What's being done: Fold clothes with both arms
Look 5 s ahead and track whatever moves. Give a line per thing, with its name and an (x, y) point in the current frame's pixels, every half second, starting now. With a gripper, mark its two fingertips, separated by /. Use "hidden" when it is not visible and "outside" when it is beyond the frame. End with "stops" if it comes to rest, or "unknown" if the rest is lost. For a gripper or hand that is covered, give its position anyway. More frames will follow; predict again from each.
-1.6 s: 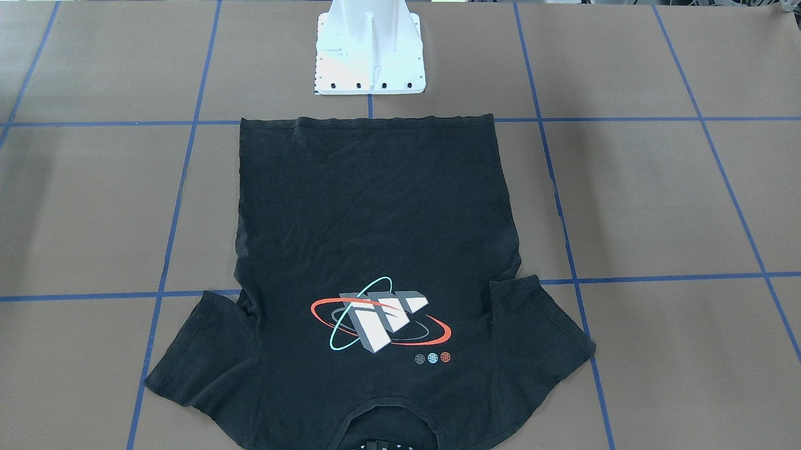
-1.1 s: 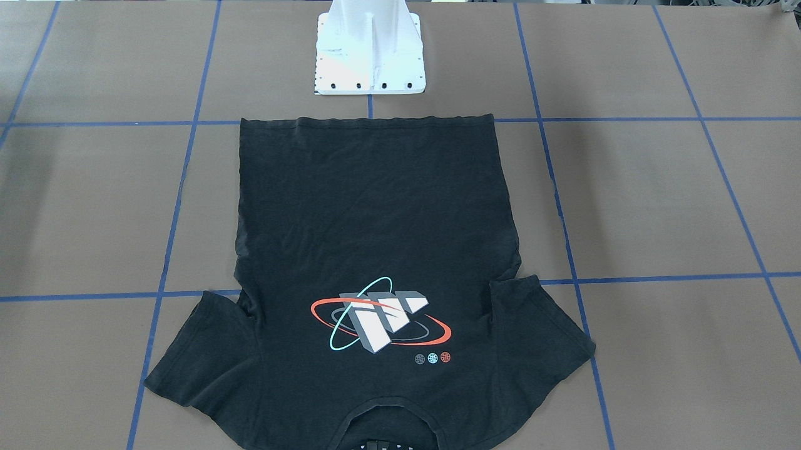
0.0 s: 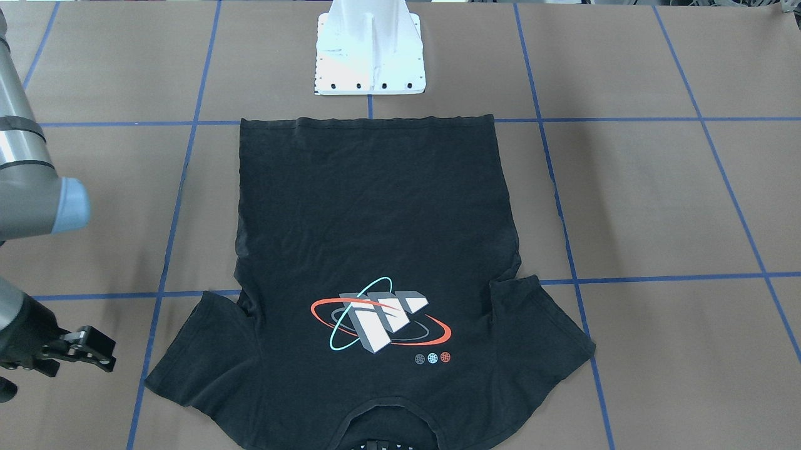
robot's left gripper: outside outside outside outside outside outside outside outside outside outside outside/(777, 239)
robot's right gripper: (112, 366)/(60, 371) (155, 388)/(107, 393) (163, 390)/(120, 393) (160, 387)/(127, 389) (159, 386)/(131, 388) (149, 387)/(145, 388) (160, 385)/(159, 385) (232, 359)/(232, 359) (299, 354)/(299, 354) (310, 359)/(310, 359) (330, 344)/(307, 344)

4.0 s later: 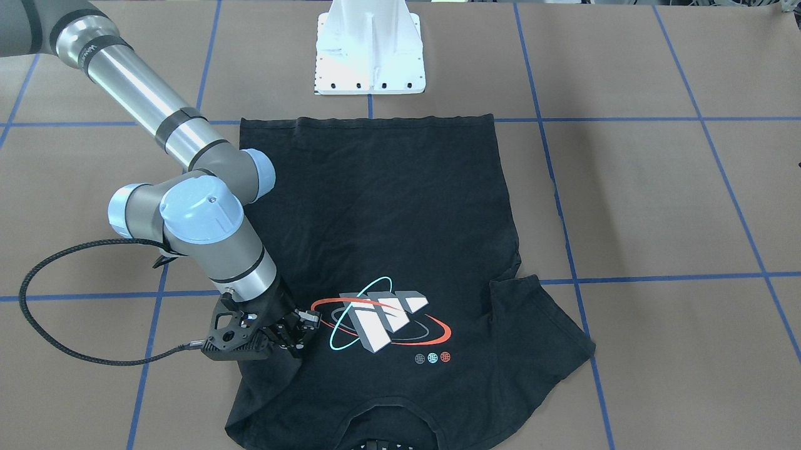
robot's left gripper: outside outside outside/(774, 240) (698, 317)/(650, 299) (644, 348)/(605, 339) (613, 348)/(585, 344) (599, 347)/(577, 343) (595, 347)/(579, 344) (585, 347)/(585, 347) (529, 333)/(528, 333) (461, 344)/(461, 344)
robot's right gripper: (299, 354)/(299, 354) (310, 359)/(310, 359) (330, 343)/(306, 343) (294, 276)/(247, 279) (244, 246)/(199, 249) (238, 246)/(193, 249) (236, 248)/(191, 250) (236, 248)/(192, 250) stops

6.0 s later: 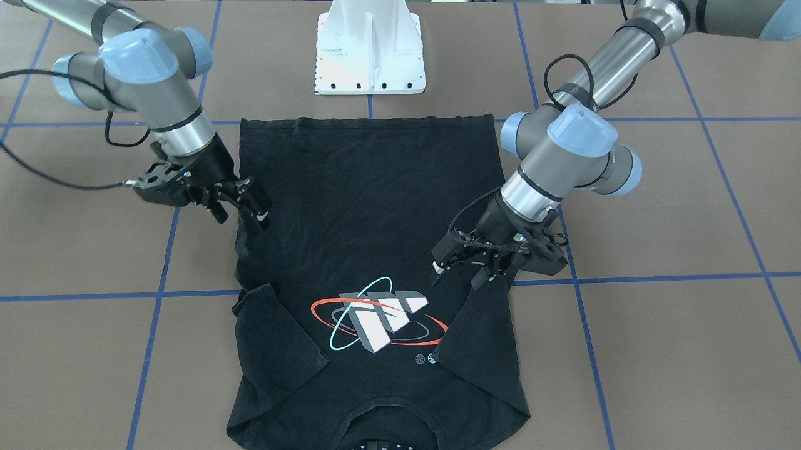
robot's left gripper: (471, 289)/(432, 284) (471, 271)/(433, 261) (470, 266)/(434, 258) (473, 267)/(436, 260) (474, 268)/(438, 262) (476, 270)/(440, 264) (473, 264)/(440, 262) (480, 208)/(452, 207) (482, 157)/(455, 162) (489, 124)/(463, 130) (495, 106)/(469, 115)
robot's right gripper: (264, 229)/(225, 222) (263, 159)/(231, 148) (264, 133)/(238, 121) (256, 128)/(235, 117) (256, 127)/(236, 117) (253, 127)/(240, 120) (251, 117)/(250, 117) (254, 101)/(254, 101) stops

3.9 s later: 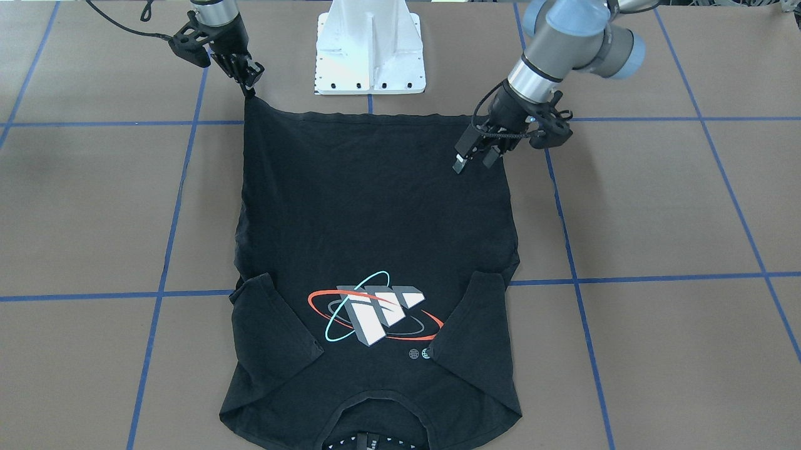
black printed T-shirt: (374, 283) (374, 283) (374, 283) (374, 283) (374, 283) (374, 283) (374, 283) (373, 277) (372, 264) (370, 251) (369, 257)
robot's left gripper: (485, 167)/(456, 171) (483, 134)/(458, 140) (495, 108)/(468, 115) (497, 109)/(473, 118) (501, 113)/(482, 121) (499, 114)/(484, 121) (496, 116)/(486, 120) (491, 116)/(491, 116) (488, 85)/(487, 85) (476, 54)/(476, 54) (482, 65)/(482, 65)
robot's right gripper: (251, 98)/(251, 98) (248, 101)/(248, 101) (248, 102)/(247, 102) (249, 102)/(248, 102) (250, 101)/(250, 101) (250, 101)/(250, 101) (251, 101)/(250, 101) (251, 100)/(251, 100) (249, 81)/(249, 81) (242, 62)/(242, 62) (240, 91)/(240, 91)

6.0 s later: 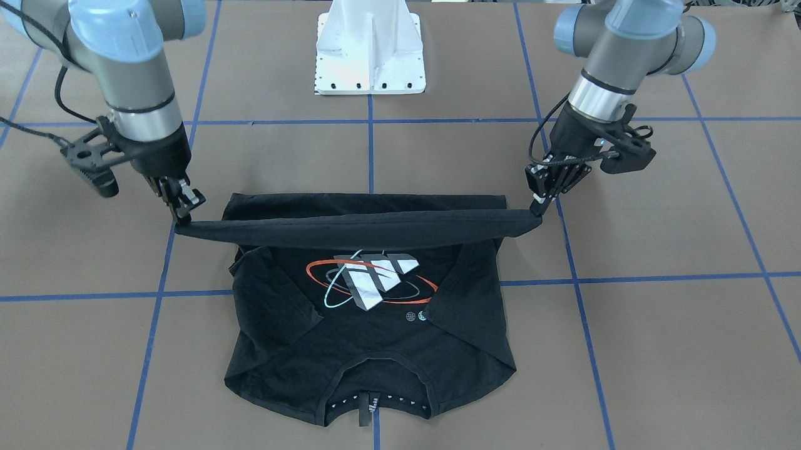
robot's left gripper: (536, 213)/(536, 213) (541, 263)/(541, 263) (545, 307)/(544, 307) (552, 328)/(552, 328) (552, 334)/(552, 334) (556, 337)/(551, 339) (561, 339)/(548, 345) (560, 332)/(547, 337) (564, 327)/(551, 332) stops
robot's right gripper: (185, 222)/(185, 222) (196, 301)/(195, 301) (209, 341)/(209, 341) (205, 353)/(204, 353) (206, 359)/(206, 358) (215, 369)/(214, 368) (222, 378)/(213, 366) (228, 291)/(208, 266) (248, 244)/(225, 223) (252, 232)/(231, 215) (249, 228)/(242, 222)

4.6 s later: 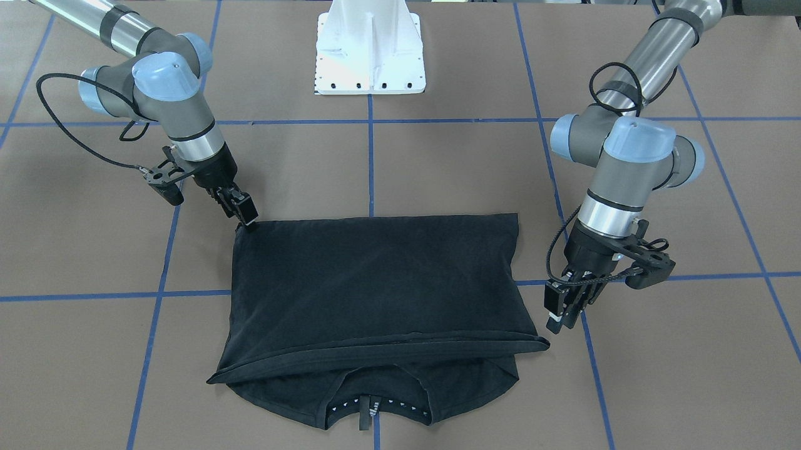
black printed T-shirt: (376, 316) (376, 316) (376, 316) (362, 290) (350, 257) (339, 219) (334, 202) stops
robot's left gripper: (565, 327)/(552, 332) (565, 327)/(552, 331) (566, 326)/(552, 331) (562, 324)/(549, 329) (554, 311)/(540, 314) (535, 290)/(521, 292) (513, 262)/(498, 264) (506, 226)/(488, 228) (491, 203)/(471, 206) stops
robot's right gripper: (252, 231)/(232, 215) (247, 226)/(245, 224) (246, 218)/(246, 218) (235, 183)/(235, 183) (263, 108)/(263, 108) (281, 55)/(271, 52) (281, 79)/(253, 68) (264, 145)/(238, 132) (243, 182)/(216, 170) (242, 195)/(214, 182) (242, 197)/(214, 184)

